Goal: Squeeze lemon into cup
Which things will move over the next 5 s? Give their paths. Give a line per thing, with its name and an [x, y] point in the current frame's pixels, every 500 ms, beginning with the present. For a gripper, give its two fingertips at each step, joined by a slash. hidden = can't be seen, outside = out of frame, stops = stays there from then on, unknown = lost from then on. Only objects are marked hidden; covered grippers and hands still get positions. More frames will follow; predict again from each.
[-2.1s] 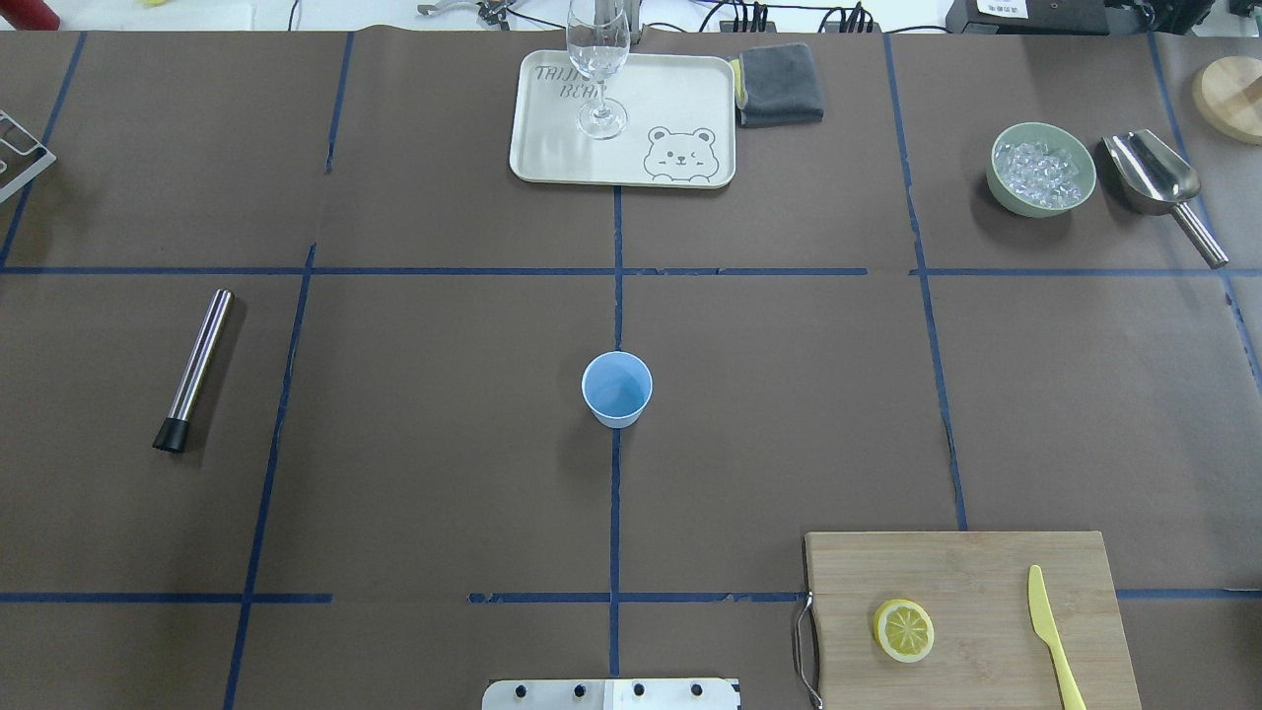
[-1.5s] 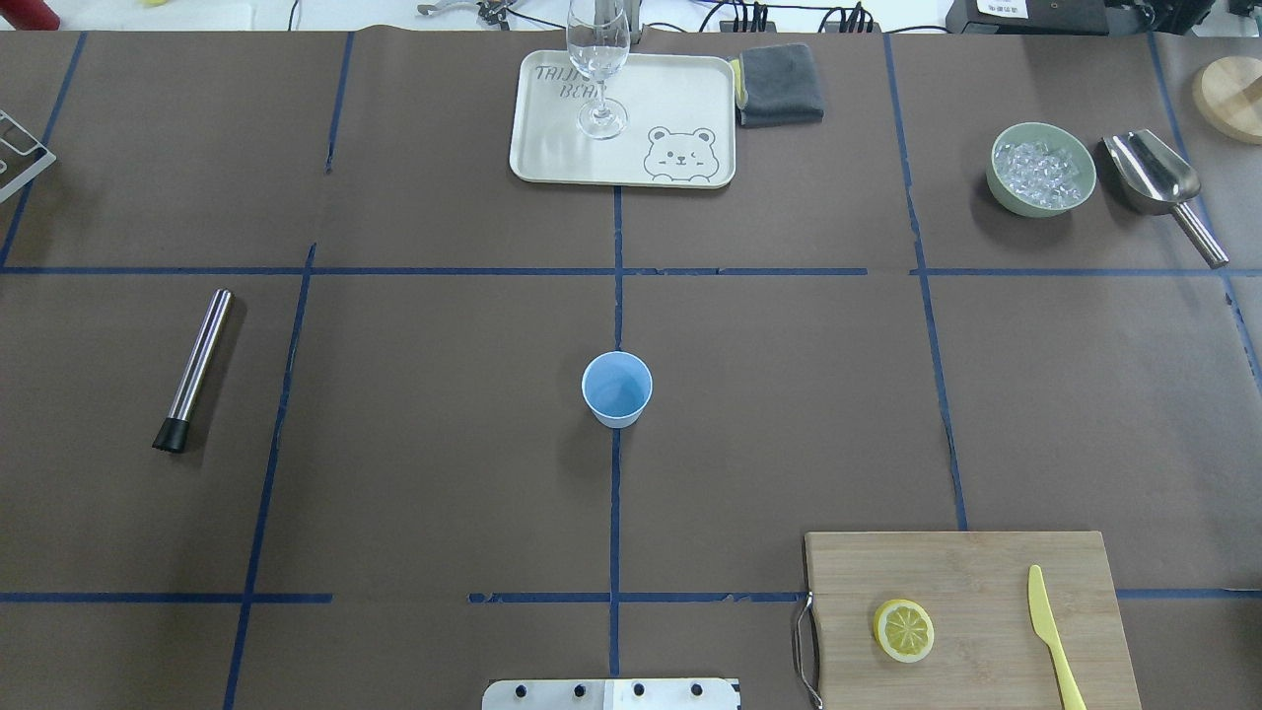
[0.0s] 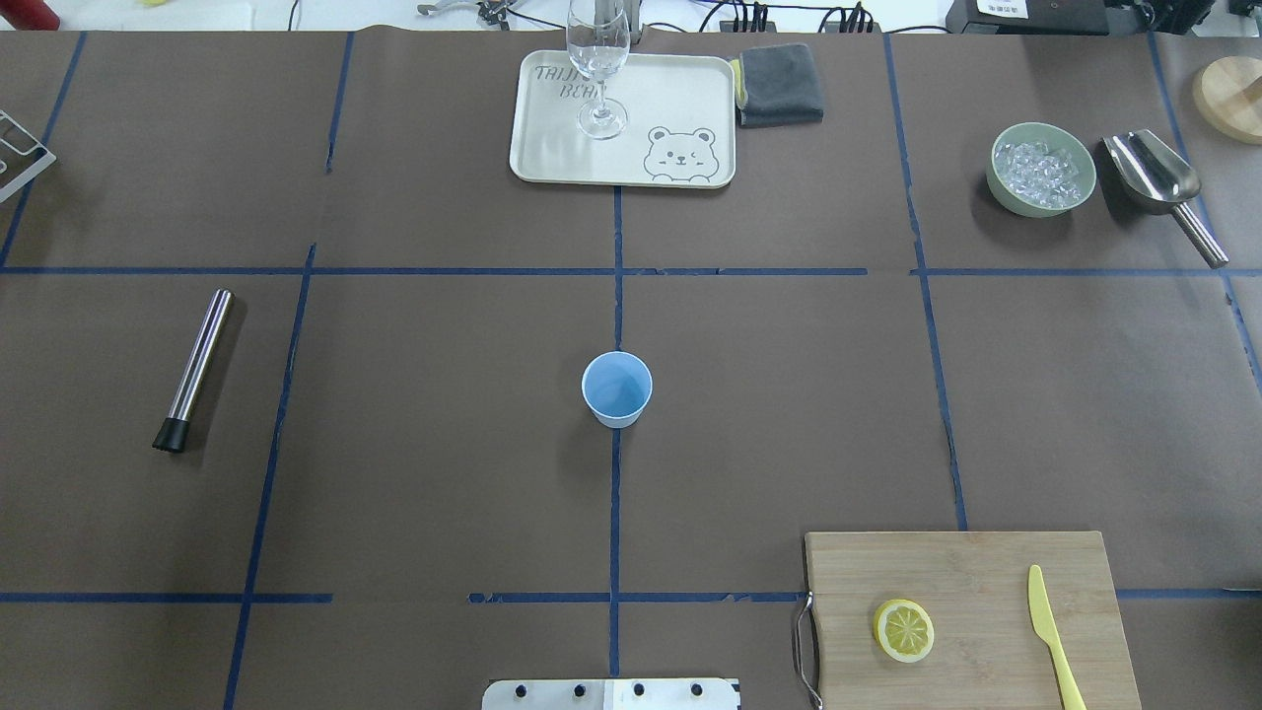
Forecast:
lemon slices: [905, 629] [905, 629] [905, 629] [905, 629] [905, 629] [905, 629] [905, 629] [903, 629] [901, 628] [896, 624] [886, 609]
single lemon slice: [901, 629] [901, 629] [901, 629] [901, 629] [901, 629] [901, 629] [901, 629] [901, 629] [899, 628] [894, 624] [875, 612]
robot's right gripper: outside [1232, 325]/outside [1045, 425]/[1130, 411] [913, 548]/[998, 537] [857, 608]/[939, 598] [857, 633]/[937, 621] [862, 634]/[942, 622] [865, 633]/[941, 622] [872, 630]/[924, 622] [863, 627]/[916, 620] [855, 608]/[908, 601]

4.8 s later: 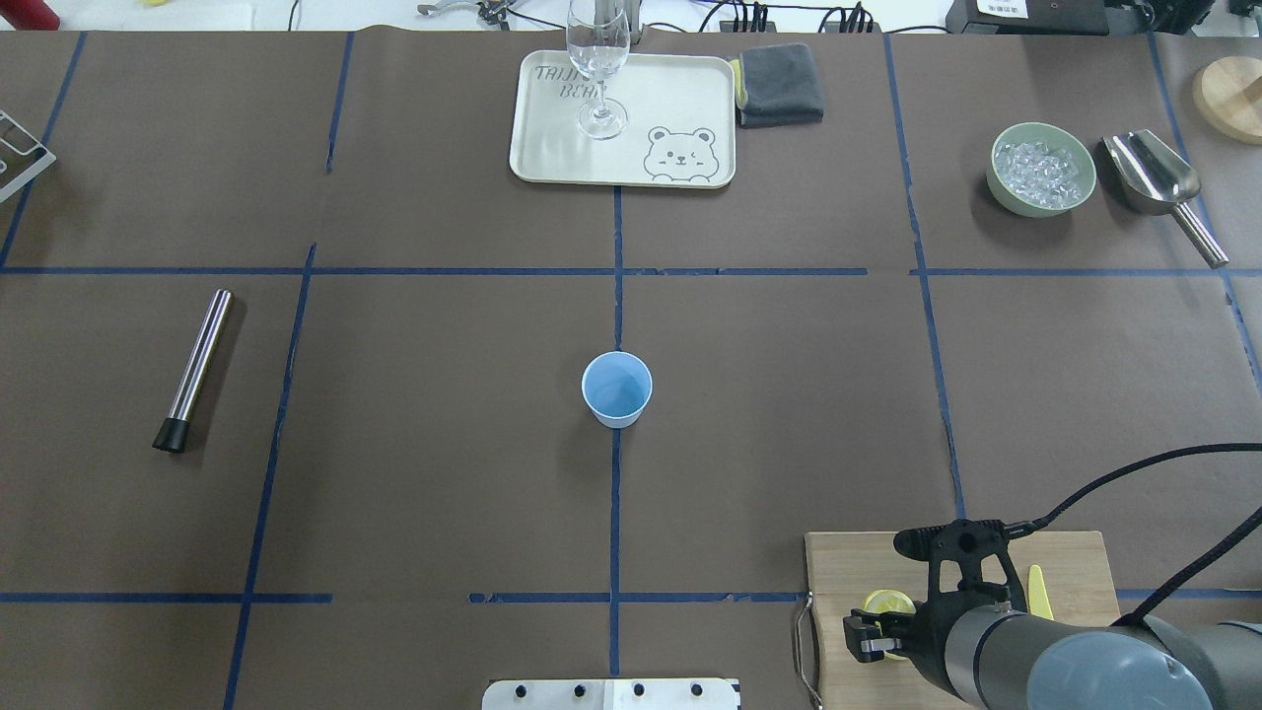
lemon slices: [891, 617] [879, 600] [795, 533] [700, 460] [613, 393] stops
single lemon slice: [889, 617] [858, 605] hidden hidden hidden hidden hidden hidden hidden [852, 605] [852, 605]
robot's right gripper: [858, 620]/[911, 612] [853, 599]/[889, 595] [778, 555]/[816, 553] [667, 455]/[707, 458] [588, 375]/[625, 379] [581, 360]/[617, 364] [592, 370]/[630, 375] [573, 369]/[654, 377] [663, 340]/[747, 335] [842, 241]/[922, 219] [1088, 226]/[1170, 207]

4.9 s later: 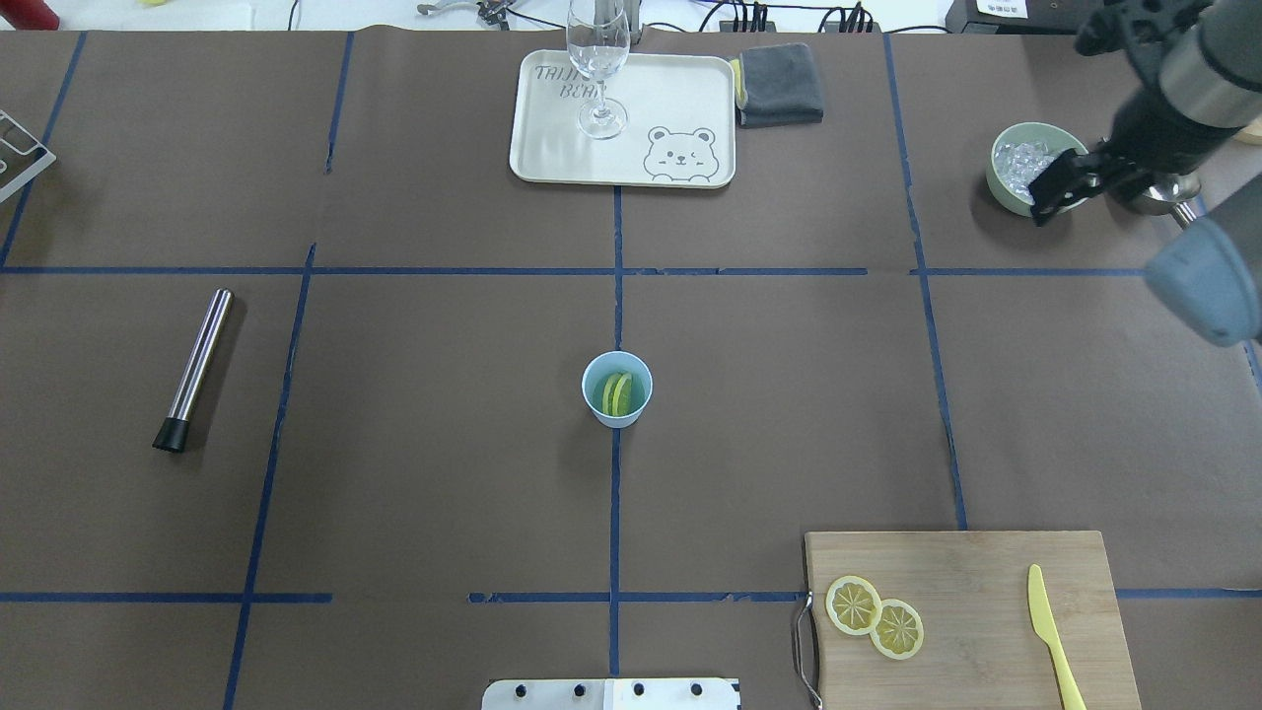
steel muddler with black tip: [195, 371] [195, 371] [195, 371] [195, 371] [195, 371] [195, 371] [195, 371] [194, 369] [208, 354] [257, 313] [343, 246]
robot's left gripper: outside outside outside/[39, 242] [96, 260]/[155, 276] [162, 290]/[206, 301] [191, 312]/[224, 321] [198, 316]/[231, 325] [206, 320]/[236, 329] [221, 316]/[239, 322] [292, 246]/[310, 255] [398, 144]/[416, 156]
robot's right gripper: [1040, 222]/[1121, 201] outside outside outside outside outside outside outside outside outside outside

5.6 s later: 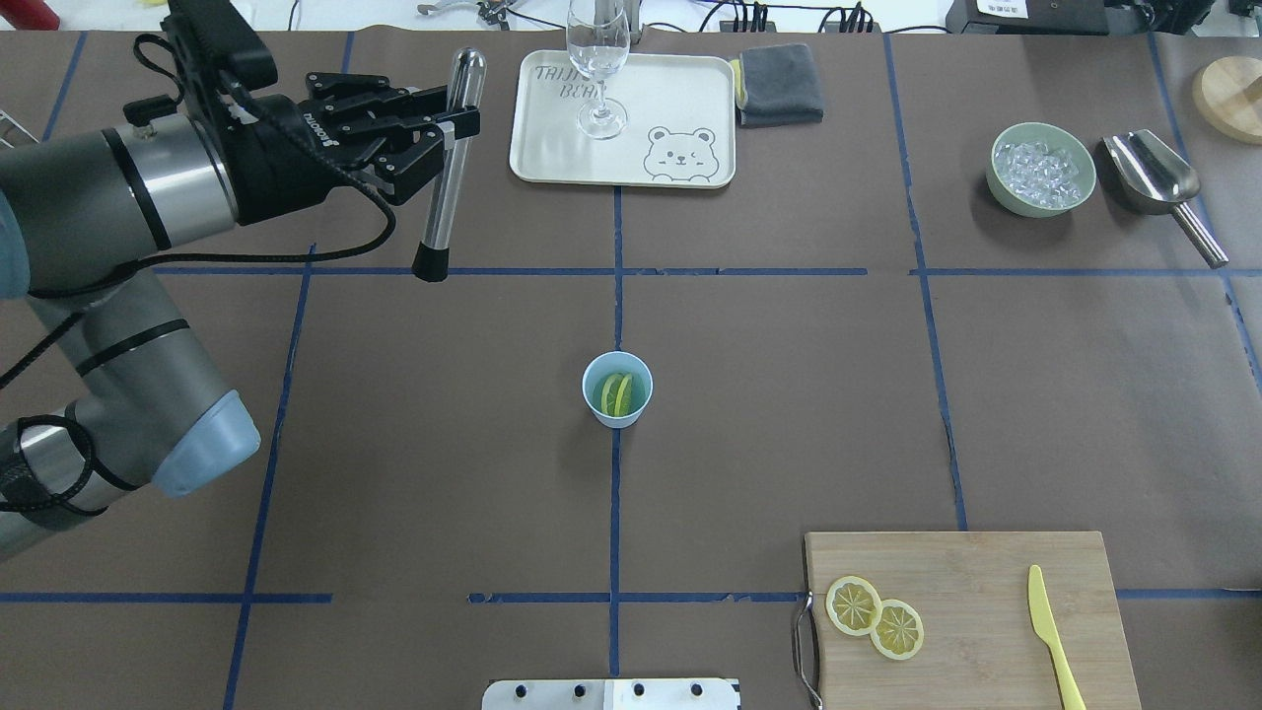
steel muddler with black tip: [448, 166] [506, 186] [575, 228] [639, 249] [668, 280] [656, 314] [649, 333] [643, 337] [638, 353] [634, 360] [645, 336]
robot's left gripper: [462, 98]/[479, 116] [519, 122]/[534, 146] [596, 175]/[612, 201] [656, 196]/[672, 222] [693, 226]/[711, 251] [677, 255]/[693, 279] [671, 278]/[687, 302] [661, 280]/[677, 303] [656, 301]/[671, 323] [653, 317]/[669, 339] [667, 285]/[683, 308]

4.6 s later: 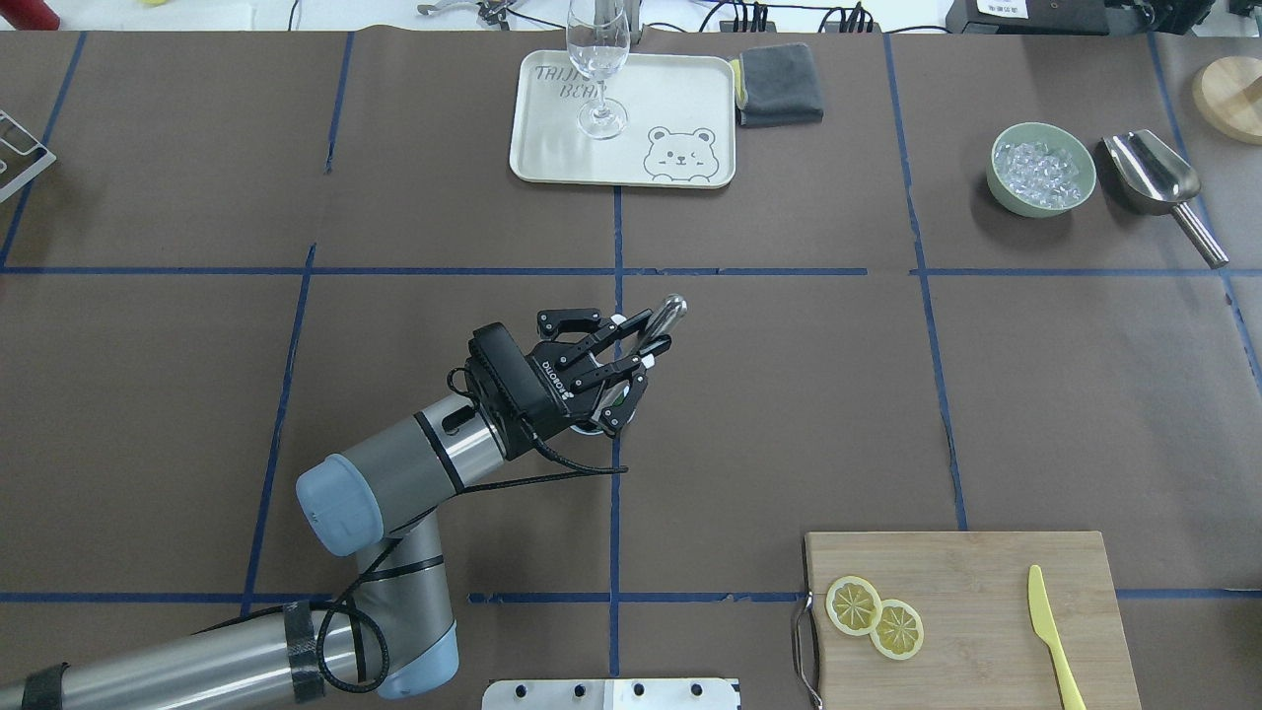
steel muddler with black tip: [633, 361] [644, 320] [619, 269] [555, 241] [409, 243] [237, 275] [197, 311] [188, 333] [193, 354] [206, 371] [207, 377]
robot's left gripper: [656, 316]/[671, 337] [669, 268]/[686, 292] [650, 209]/[670, 231] [588, 186]/[608, 206] [448, 186]/[465, 204] [281, 222]/[300, 237] [209, 261]/[233, 267] [191, 284]/[214, 286] [205, 304]/[227, 305] [212, 319]/[234, 321] [185, 317]/[252, 324]

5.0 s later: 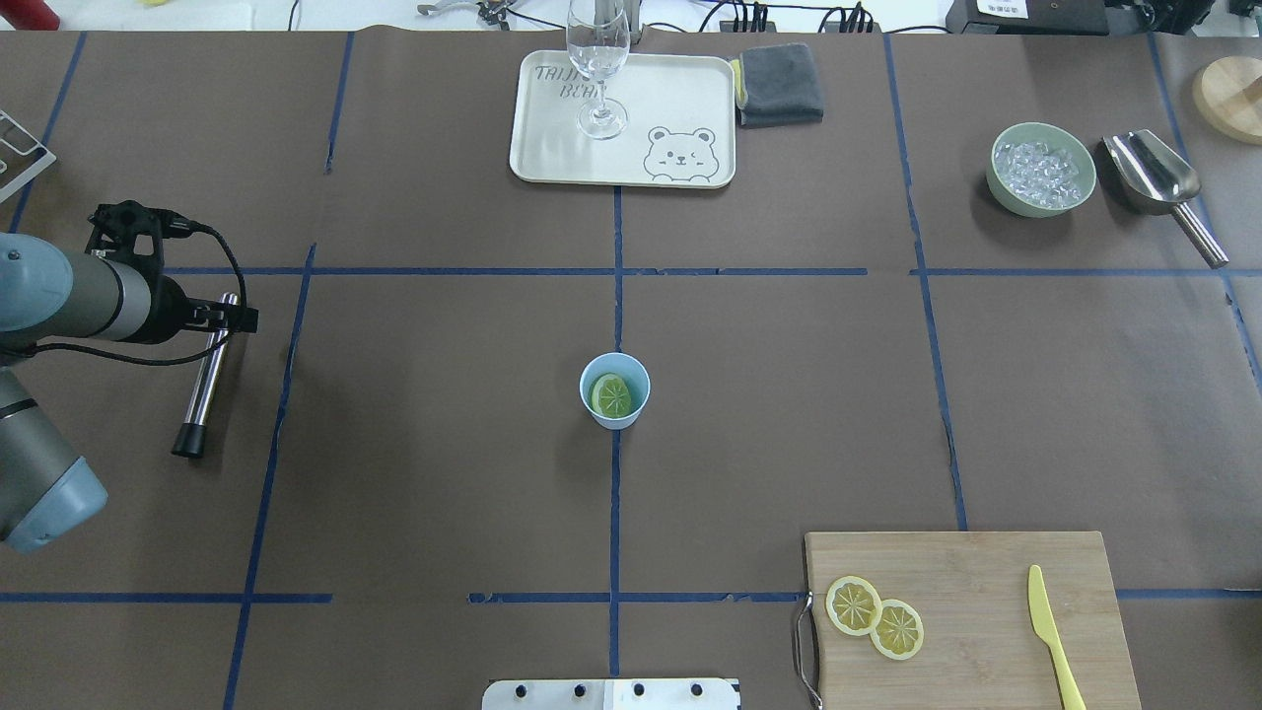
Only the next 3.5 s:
robot's left gripper: [184, 316]/[253, 323] [149, 285]/[218, 310] outside outside outside outside outside outside

